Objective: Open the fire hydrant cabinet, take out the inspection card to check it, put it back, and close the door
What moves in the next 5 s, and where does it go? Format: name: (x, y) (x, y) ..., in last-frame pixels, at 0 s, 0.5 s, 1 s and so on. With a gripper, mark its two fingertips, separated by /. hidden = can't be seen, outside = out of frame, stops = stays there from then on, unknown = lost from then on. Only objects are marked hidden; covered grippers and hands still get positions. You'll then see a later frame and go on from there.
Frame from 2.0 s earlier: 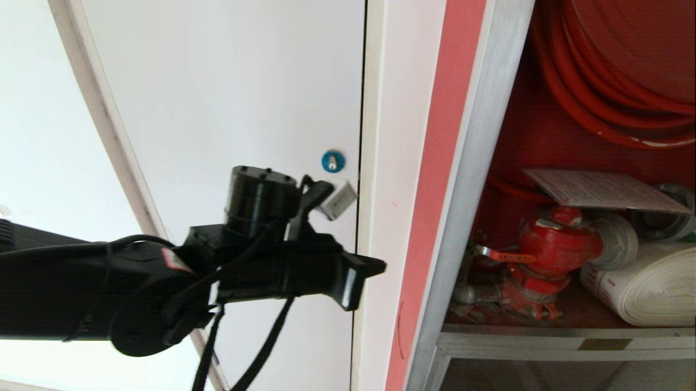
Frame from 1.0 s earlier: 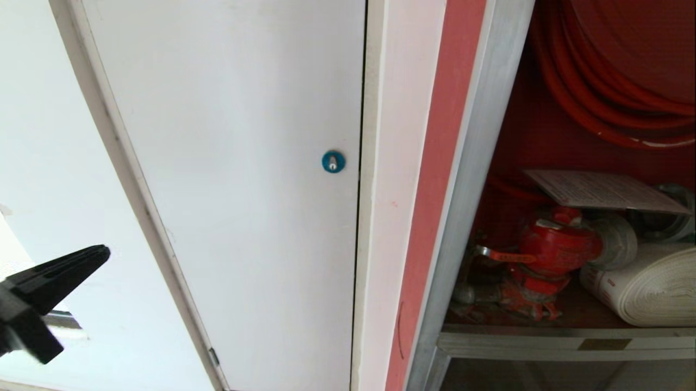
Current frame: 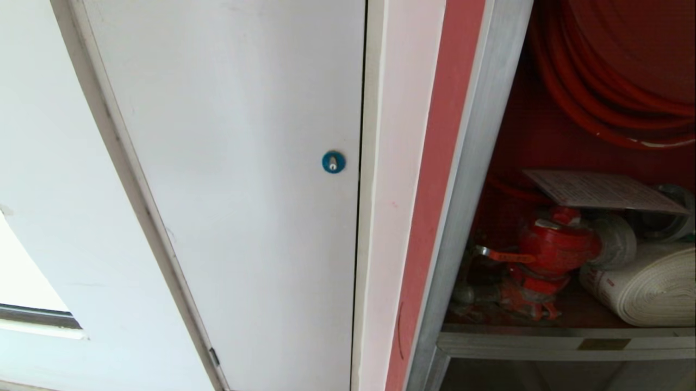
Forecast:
metal-framed frosted glass cabinet door: hidden hidden hidden hidden hidden hidden (626, 241) (596, 156) (581, 134) (570, 126) (563, 121)

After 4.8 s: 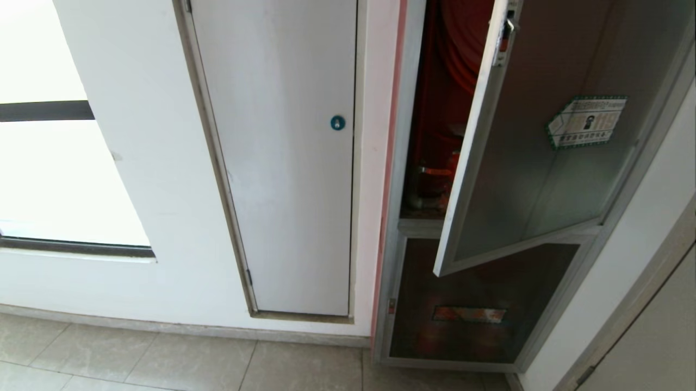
right gripper: outside outside outside outside outside (688, 319)/(692, 312) (614, 254)/(617, 247) (500, 195)/(503, 189) (440, 154)/(444, 150) (430, 131)/(436, 130) (432, 117)/(437, 117)

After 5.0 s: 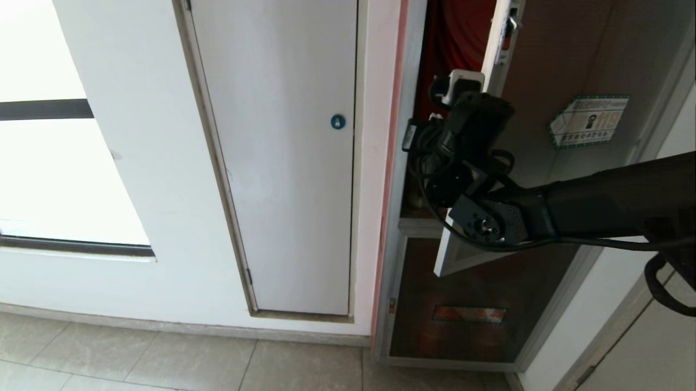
metal-framed frosted glass cabinet door: (563, 121) (563, 121) (563, 121) (567, 122) (573, 124) (582, 129) (594, 138) (605, 154) (614, 177) (624, 192) (635, 201)
right gripper: (432, 117)/(437, 117) (443, 112)/(449, 112) (455, 109)/(460, 110) (460, 111)/(465, 112) (472, 110)/(478, 112) (491, 108)/(497, 109) (521, 99)/(527, 100) (564, 95)/(570, 96) (604, 97)/(610, 99) (628, 100)/(635, 102) (654, 101)/(661, 104)

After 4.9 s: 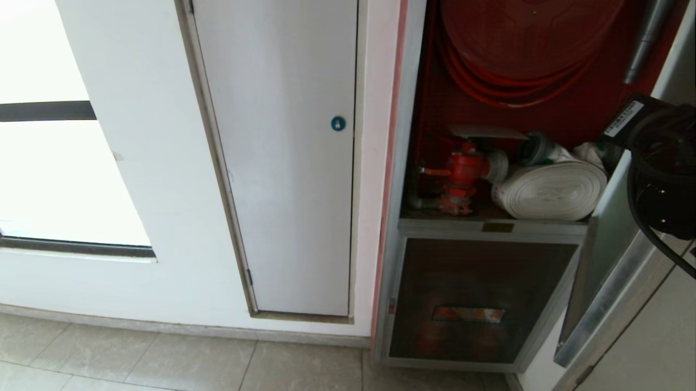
metal-framed frosted glass cabinet door: (634, 200) (640, 206) (645, 209) (650, 211) (653, 213) (655, 215) (658, 215) (660, 207) (660, 203) (660, 198) (660, 194)
right gripper: (651, 102)/(658, 104) (675, 97)/(681, 99) outside outside outside outside outside outside outside outside outside

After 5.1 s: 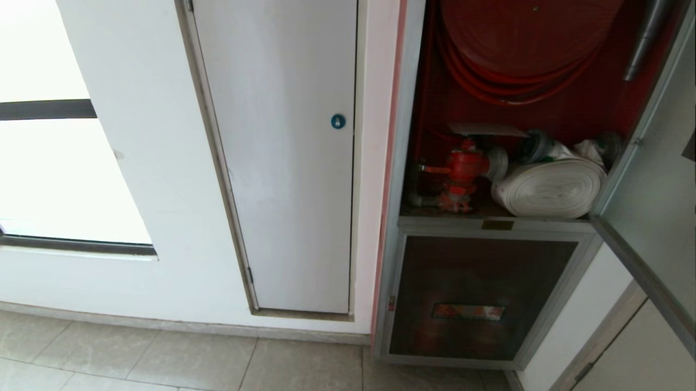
right gripper: outside outside outside (660, 161)/(667, 163) (639, 166)/(645, 167) (661, 171)/(668, 173) outside outside outside outside outside

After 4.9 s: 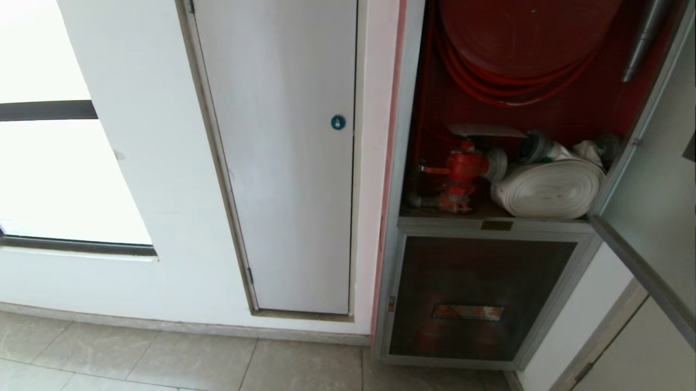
metal-framed frosted glass cabinet door: (661, 190) (661, 190) (661, 190) (661, 190) (661, 190) (661, 191) (661, 192) (670, 216) (682, 252) hidden hidden

